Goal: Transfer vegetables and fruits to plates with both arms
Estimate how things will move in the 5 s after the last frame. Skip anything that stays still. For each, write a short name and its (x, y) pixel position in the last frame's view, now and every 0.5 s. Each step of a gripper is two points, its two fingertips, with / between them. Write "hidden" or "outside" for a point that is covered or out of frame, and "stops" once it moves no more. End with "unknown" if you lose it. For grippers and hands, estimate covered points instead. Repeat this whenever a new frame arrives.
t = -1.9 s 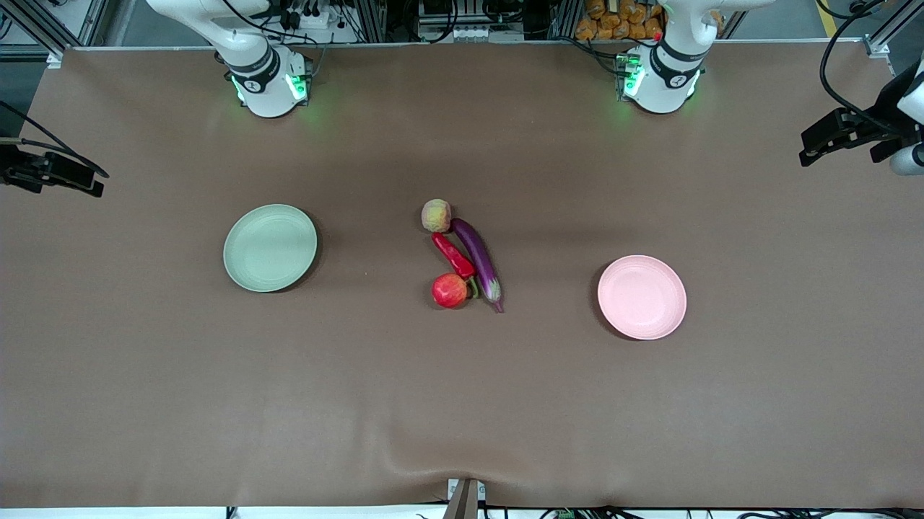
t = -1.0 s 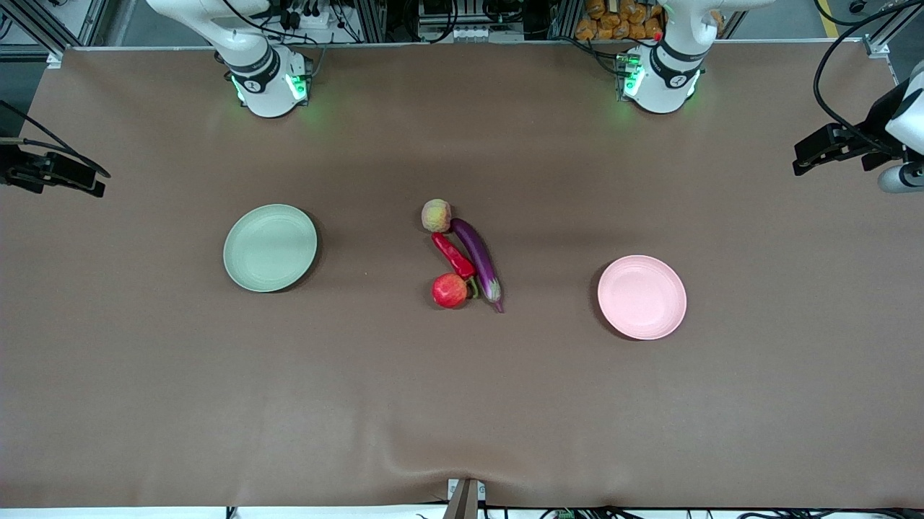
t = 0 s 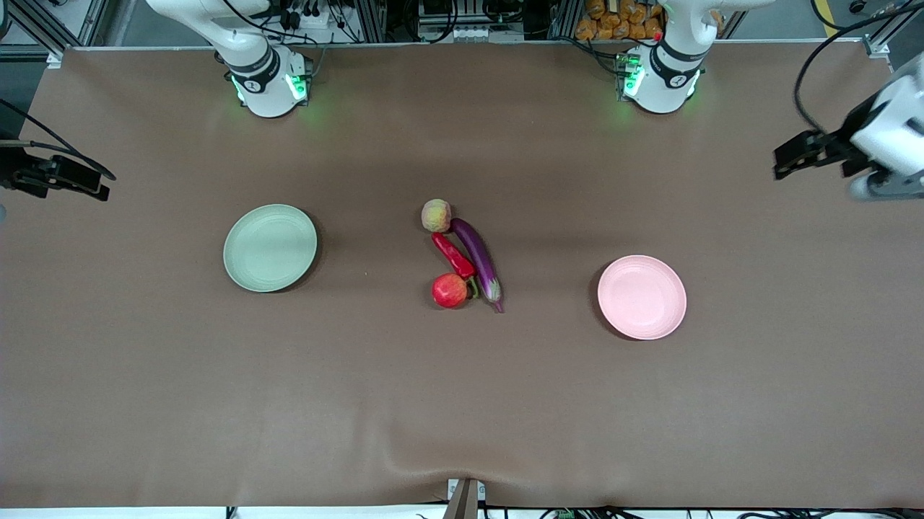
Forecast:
purple eggplant: (478, 261) (478, 261) (478, 261) (478, 261) (478, 261) (478, 261) (485, 260) (553, 277) (657, 297) stops
robot's left gripper: (777, 176)/(839, 172) (600, 264)/(648, 257) (496, 269)/(534, 255) (467, 259)/(500, 243) (472, 262)/(503, 246) (473, 263)/(499, 249) (477, 264)/(491, 257) (536, 283)/(550, 275) (651, 304)/(665, 297) (670, 302)/(683, 297) (658, 297)/(672, 292)
robot's right gripper: (49, 193)/(106, 195) (109, 233)/(164, 229) (155, 248)/(208, 242) (191, 256)/(243, 252) (252, 264)/(299, 260) (318, 289)/(361, 282) (338, 310)/(378, 303) (369, 300)/(405, 297) (423, 289)/(460, 285) stops

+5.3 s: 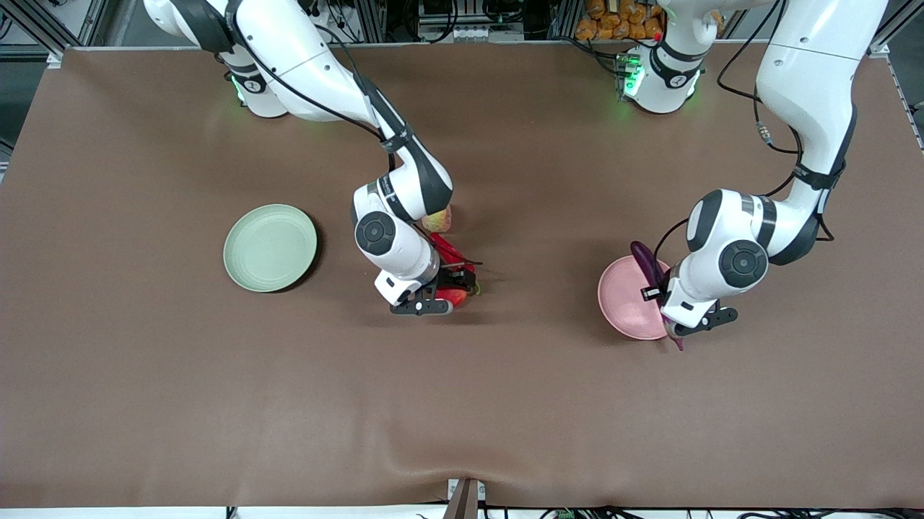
round red fruit: (450, 291) (440, 301) (338, 312) (252, 284) (240, 264) (244, 248) (247, 237) (247, 235) hidden hidden (247, 235)
red chili pepper: (455, 258) (455, 258) (455, 258) (455, 258) (455, 258) (455, 258) (455, 258) (467, 268) (488, 285) hidden hidden
robot's left gripper: (652, 295)/(666, 291) (652, 294)/(666, 290) (644, 298)/(679, 288) (632, 301)/(671, 291) (550, 283)/(587, 265) (463, 270)/(492, 245) (442, 272)/(466, 248) (450, 271)/(460, 262) (525, 312)/(538, 304) (610, 317)/(623, 310) (620, 310)/(633, 303)
robot's right gripper: (432, 289)/(468, 288) (424, 301)/(456, 300) (324, 315)/(357, 310) (232, 283)/(261, 276) (222, 263)/(248, 257) (234, 248)/(260, 241) (231, 259)/(260, 249) (286, 240)/(319, 234) (334, 226)/(370, 228) (409, 207)/(444, 216) (424, 205)/(458, 214)

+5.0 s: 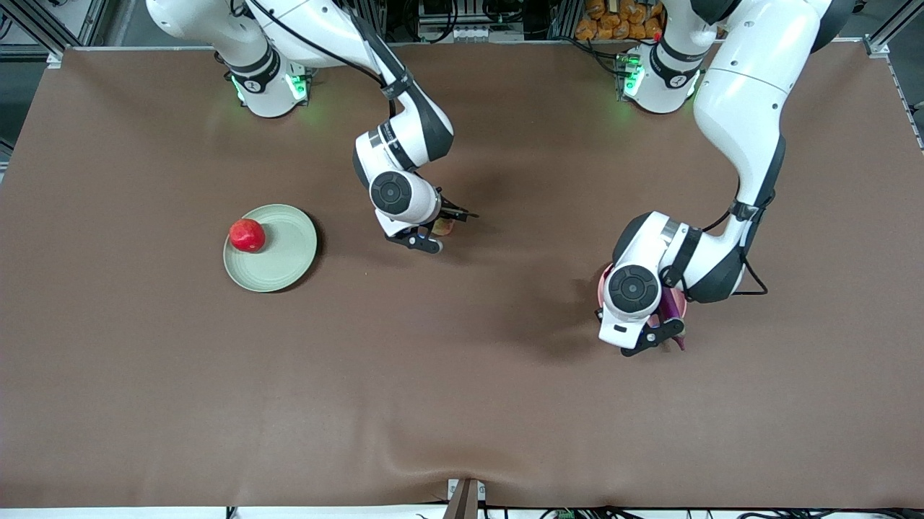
yellow-pink peach: (439, 218) (439, 218) (415, 226) (319, 244) (268, 255) stops
robot's left gripper: (621, 309)/(634, 302) (622, 317)/(653, 300) (644, 325)/(685, 301) (699, 298)/(752, 283) (752, 237)/(811, 229) (778, 170)/(839, 163) (777, 165)/(837, 158) (786, 161)/(847, 152) stops
robot's right gripper: (424, 205)/(457, 214) (424, 213)/(456, 222) (414, 222)/(438, 230) (297, 244)/(326, 247) (247, 254)/(274, 254) (238, 260)/(275, 258) (153, 261)/(194, 257) (72, 178)/(122, 175) (42, 160)/(100, 162) (38, 163)/(97, 165) (37, 167)/(96, 167)

